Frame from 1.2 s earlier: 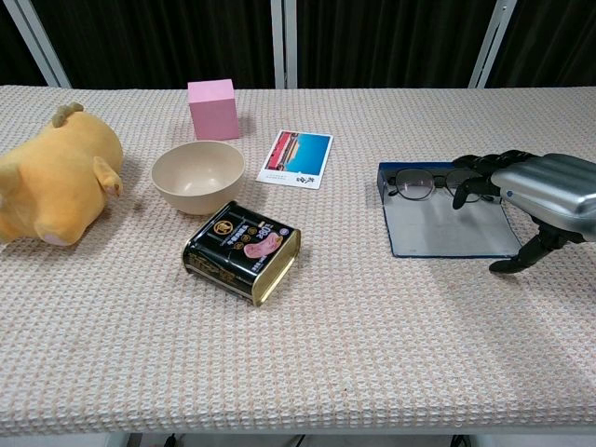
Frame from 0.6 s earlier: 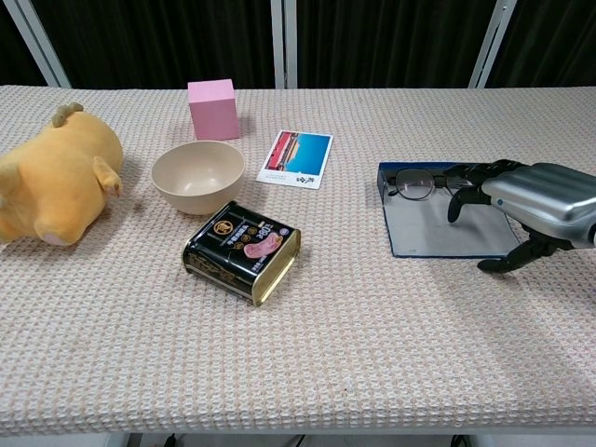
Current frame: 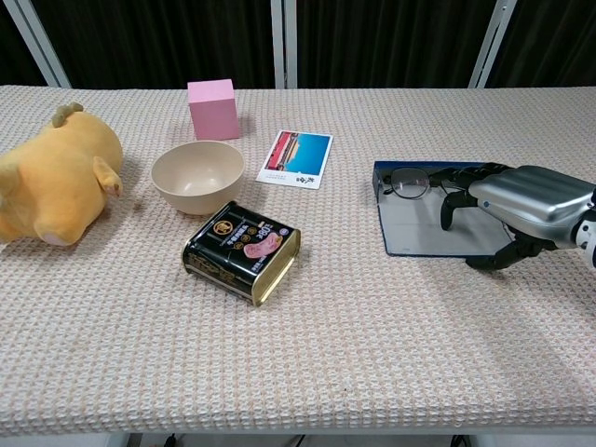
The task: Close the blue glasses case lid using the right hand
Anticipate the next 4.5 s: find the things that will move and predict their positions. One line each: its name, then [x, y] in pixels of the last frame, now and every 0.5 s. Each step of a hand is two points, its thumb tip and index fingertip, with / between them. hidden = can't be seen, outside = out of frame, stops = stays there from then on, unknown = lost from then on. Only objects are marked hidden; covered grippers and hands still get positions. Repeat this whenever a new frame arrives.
blue glasses case: [443, 206] [432, 190] [426, 179] [426, 181] [428, 181] [450, 197] [481, 217] [474, 192] [466, 177] [466, 179]
black-framed glasses: [434, 183] [425, 173] [422, 170] [422, 170] [424, 172] [444, 190] hidden hidden hidden hidden
right robot hand: [468, 262]/[445, 227] [456, 232]/[444, 217] [447, 198]/[438, 182] [439, 218]/[441, 207] [441, 206]/[444, 197] [476, 213]/[478, 202] [505, 220]/[506, 203] [484, 188]/[488, 169] [476, 170]/[481, 130] [479, 166]/[484, 99]

